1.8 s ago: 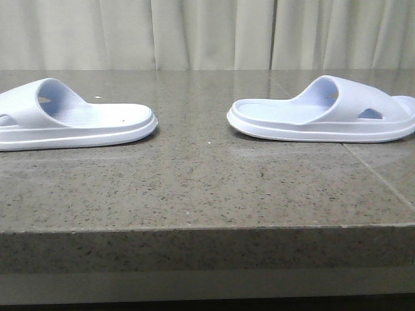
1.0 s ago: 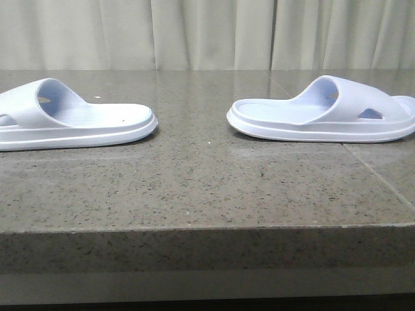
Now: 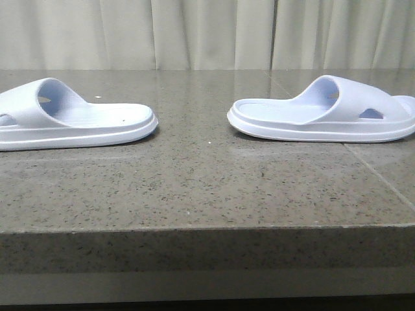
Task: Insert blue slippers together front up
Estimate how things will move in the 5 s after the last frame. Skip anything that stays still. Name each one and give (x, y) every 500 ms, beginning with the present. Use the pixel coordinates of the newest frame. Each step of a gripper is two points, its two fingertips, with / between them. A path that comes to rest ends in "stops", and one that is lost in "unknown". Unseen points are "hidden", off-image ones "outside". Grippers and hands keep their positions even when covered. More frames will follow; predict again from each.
pale blue slipper: (64, 119) (64, 119) (64, 119) (64, 119) (64, 119) (64, 119) (64, 119) (64, 120) (65, 121) (66, 122) (72, 122)

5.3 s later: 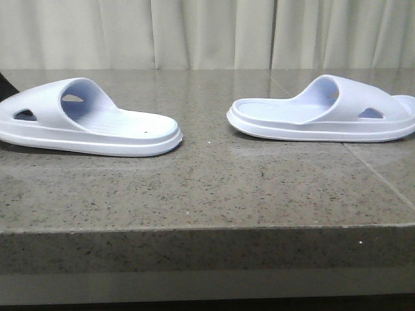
pale blue slipper: (80, 121) (84, 120) (95, 89) (95, 108) stops
pale blue slipper: (327, 113) (327, 113) (327, 113) (327, 113) (327, 113) (327, 113) (327, 113) (326, 113) (321, 112) (322, 94) (329, 51)
left gripper: (23, 104)/(16, 119) (21, 98)/(13, 114) (17, 30)/(6, 47) (17, 48)/(6, 65) stops

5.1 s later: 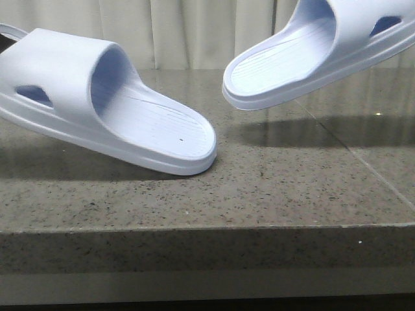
pale blue slipper: (95, 107) (126, 110) (158, 113) (166, 115) (159, 117) (172, 116) (180, 118) (194, 120) (197, 123) stops
pale blue slipper: (331, 44) (306, 62) (281, 80) (252, 90) (219, 94) (236, 92) (243, 92) (256, 93) stops
left gripper: (18, 47)/(7, 64) (54, 65)/(43, 81) (91, 83)/(79, 98) (101, 94)/(89, 108) (94, 99)/(81, 112) (107, 93)/(94, 107) (113, 100)/(101, 113) (130, 102)/(112, 121) (106, 77)/(71, 106) outside outside
right gripper: outside outside (344, 60)/(360, 75) (321, 67)/(337, 82) (281, 79)/(297, 94) (312, 62)/(342, 96) (390, 29)/(414, 68) (389, 29)/(414, 68) (391, 30)/(414, 70) outside outside

